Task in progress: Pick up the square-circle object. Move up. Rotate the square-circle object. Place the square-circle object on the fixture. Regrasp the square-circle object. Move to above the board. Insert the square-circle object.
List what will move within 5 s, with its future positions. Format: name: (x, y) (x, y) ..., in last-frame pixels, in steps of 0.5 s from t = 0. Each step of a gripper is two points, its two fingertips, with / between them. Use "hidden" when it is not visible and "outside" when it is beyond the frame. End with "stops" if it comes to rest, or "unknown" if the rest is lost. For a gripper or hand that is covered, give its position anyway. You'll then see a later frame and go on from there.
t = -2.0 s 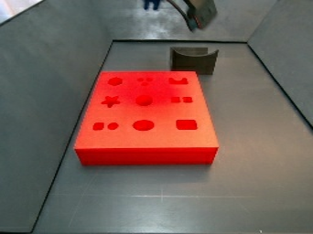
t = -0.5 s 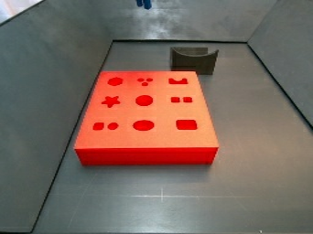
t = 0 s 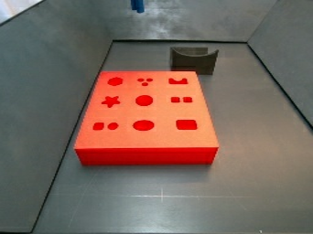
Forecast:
blue two-pronged square-circle peg: (137, 0) (137, 0) (136, 0) (136, 0) (136, 0) (136, 0) (136, 0) (136, 2) (136, 12) (137, 30) (138, 49)
gripper: outside outside outside outside outside outside outside outside (130, 11)/(145, 12) (131, 33)/(145, 33) (133, 51)/(146, 51)

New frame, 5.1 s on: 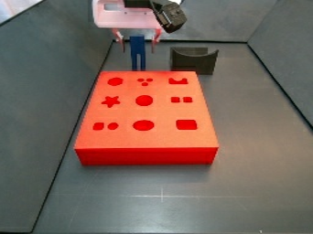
gripper: (127, 52)/(152, 52) (124, 39)/(154, 38) (122, 25)/(154, 24) (122, 27)/(152, 22) (125, 28)/(149, 20) (129, 30)/(145, 19) (135, 30)/(140, 19) (141, 30)/(135, 19) (146, 29)/(130, 20) (150, 28)/(126, 21) (153, 26)/(123, 23)

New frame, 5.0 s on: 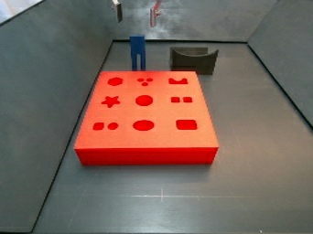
blue two-pronged square-circle peg: (138, 52) (138, 52) (137, 52) (137, 52) (135, 36) (133, 13) (131, 0) hidden hidden hidden hidden
gripper: (153, 26)/(123, 23) (154, 24)/(122, 24) (152, 38)/(122, 37) (146, 53)/(129, 52) (143, 37)/(130, 37) (141, 13)/(127, 13) outside outside outside outside outside

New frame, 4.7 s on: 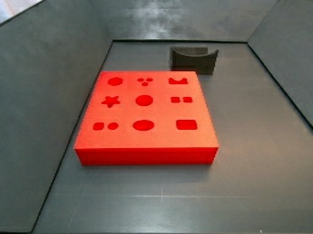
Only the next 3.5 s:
blue two-pronged square-circle peg: hidden hidden hidden (114, 0) (110, 25) (104, 67) (98, 92) (103, 100)
gripper: outside outside outside outside (126, 26)/(97, 24) (120, 70)/(93, 69) (113, 97)/(88, 96) (117, 105)/(93, 105)

